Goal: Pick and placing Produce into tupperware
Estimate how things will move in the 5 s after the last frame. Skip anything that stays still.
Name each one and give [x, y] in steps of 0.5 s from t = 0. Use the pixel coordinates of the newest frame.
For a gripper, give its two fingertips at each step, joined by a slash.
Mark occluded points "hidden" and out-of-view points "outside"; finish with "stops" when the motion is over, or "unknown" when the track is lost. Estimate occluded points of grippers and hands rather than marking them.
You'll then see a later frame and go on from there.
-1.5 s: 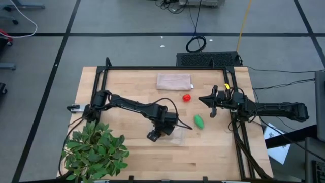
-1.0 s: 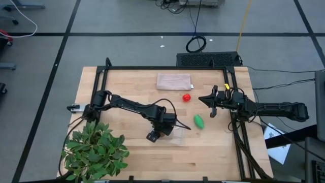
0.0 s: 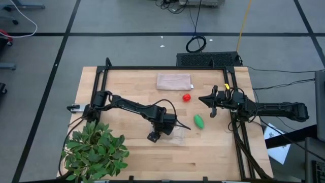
robot's left gripper: [164, 128]/[159, 137] [167, 124]/[161, 133] [172, 122]/[169, 127] [169, 121]/[169, 121] [165, 96]/[165, 96] [148, 75]/[148, 75] [127, 61]/[127, 61] [116, 71]/[116, 71] [117, 81]/[117, 81] [123, 85]/[123, 85] [131, 95]/[131, 95]

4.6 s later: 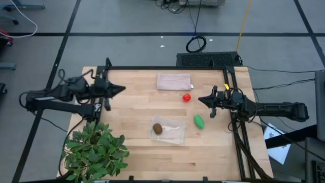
robot's left gripper: [126, 87]/[126, 87] [131, 97]/[131, 97] [132, 106]/[132, 106] stops
robot's right gripper: [198, 99]/[198, 99] [198, 99]/[198, 99] [198, 99]/[198, 99] [198, 99]/[198, 99] [198, 96]/[199, 91] [196, 94]/[198, 87] [191, 92]/[193, 84] [188, 91]/[188, 82] [189, 97]/[187, 88] [187, 101]/[183, 92] [187, 102]/[183, 93]

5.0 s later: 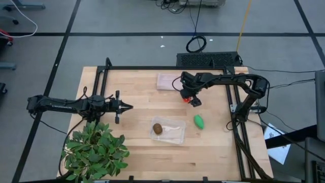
red tomato: [186, 98] [186, 98] [186, 98] [186, 97] [185, 93] [183, 87] [191, 85] [207, 84] [210, 93] [204, 95] [203, 99]
robot's right gripper: [187, 102]/[183, 93] [187, 103]/[183, 94] [186, 102]/[183, 94] [185, 101]/[183, 96] [183, 95]/[181, 90] [180, 90]/[179, 84] [190, 86]/[190, 80] [207, 85]/[207, 79] [210, 94]/[209, 89] [203, 96]/[203, 91] [203, 100]/[202, 95]

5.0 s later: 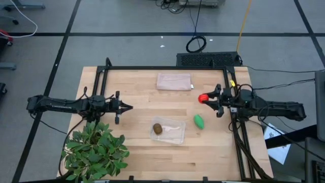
red tomato: [203, 99] [202, 101] [202, 102] [202, 102] [199, 104] [197, 105] [195, 107] [190, 108] [187, 108] [182, 109] [178, 113]
robot's right gripper: [203, 100]/[202, 95] [201, 102]/[201, 97] [201, 103]/[201, 98] [201, 103]/[201, 98] [203, 108]/[202, 102] [199, 108]/[198, 103] [195, 109]/[193, 104] [190, 110]/[188, 105] [186, 110]/[185, 105] [181, 111]/[180, 106] [177, 113]/[175, 108]

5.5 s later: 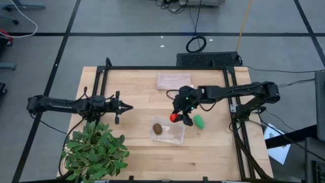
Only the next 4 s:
red tomato: [174, 118] [173, 122] [172, 125] hidden hidden hidden hidden hidden hidden
robot's right gripper: [173, 120]/[171, 115] [171, 125]/[170, 120] [171, 127]/[169, 122] [171, 132]/[167, 127] [172, 133]/[168, 129] stops

